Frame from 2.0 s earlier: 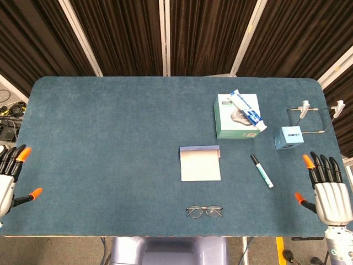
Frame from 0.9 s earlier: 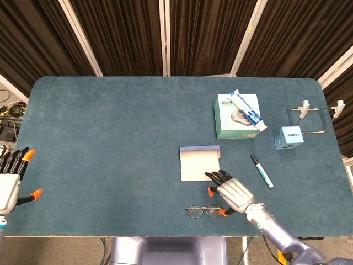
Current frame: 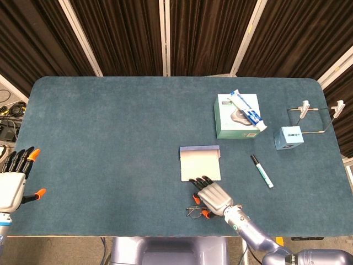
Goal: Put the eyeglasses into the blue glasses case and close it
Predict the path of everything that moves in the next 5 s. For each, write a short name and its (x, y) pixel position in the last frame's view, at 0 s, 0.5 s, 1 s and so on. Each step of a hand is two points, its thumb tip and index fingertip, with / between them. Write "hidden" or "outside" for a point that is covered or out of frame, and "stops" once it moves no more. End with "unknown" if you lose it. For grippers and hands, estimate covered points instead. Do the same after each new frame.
thin-framed eyeglasses: (204, 211) (204, 212) (204, 209) (203, 196) (200, 171) (200, 162) (200, 159) (200, 160) (200, 160) (201, 155) (201, 154)
left robot hand: (45, 189)/(39, 150) (44, 189)/(38, 149) (45, 189)/(39, 150) (44, 189)/(38, 149) (41, 188)/(33, 148) stops
right robot hand: (202, 211)/(198, 204) (202, 212)/(199, 206) (203, 209)/(202, 206) (202, 196)/(203, 194) (199, 172)/(199, 170) (199, 164)/(196, 155) (200, 164)/(190, 140) (197, 166)/(182, 136) (193, 165)/(178, 135) (194, 158)/(182, 128) (201, 159)/(188, 129)

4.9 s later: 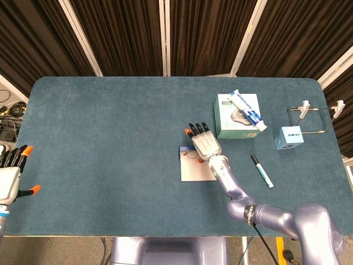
blue glasses case: (200, 163) (200, 163) (200, 163) (200, 163) (200, 163) (200, 163) (200, 163) (200, 163) (198, 158) (198, 155) (198, 160)
right robot hand: (199, 159)/(185, 129) (206, 157)/(194, 129) (204, 164)/(189, 135) (207, 180)/(190, 153) (206, 184)/(189, 158) (205, 183)/(191, 158) (205, 182)/(192, 159) (205, 181)/(194, 162) (203, 174)/(195, 160) (202, 170)/(195, 158) (204, 172)/(197, 161)

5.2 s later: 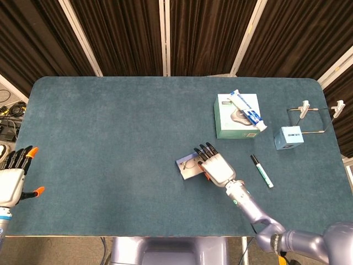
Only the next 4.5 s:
thin-framed eyeglasses: (197, 160) (208, 175) hidden hidden hidden hidden hidden hidden hidden hidden
blue glasses case: (197, 163) (208, 177) (208, 182) stops
right robot hand: (205, 173)/(199, 163) (217, 183)/(210, 174) (215, 187)/(208, 177) (210, 187)/(197, 171) (209, 187)/(186, 163) (213, 190)/(188, 166) (213, 194)/(190, 175) (211, 194)/(191, 178) (218, 190)/(196, 168) (228, 185)/(207, 157)

